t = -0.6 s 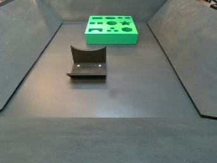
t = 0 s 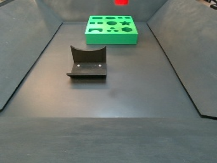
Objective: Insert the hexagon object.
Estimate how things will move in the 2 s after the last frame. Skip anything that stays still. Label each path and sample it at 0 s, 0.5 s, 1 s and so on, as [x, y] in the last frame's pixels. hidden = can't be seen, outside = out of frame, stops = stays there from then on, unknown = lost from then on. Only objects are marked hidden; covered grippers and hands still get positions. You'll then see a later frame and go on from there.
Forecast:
red hexagonal peg: [122, 1] [126, 9] [129, 15] [131, 17] [130, 17]

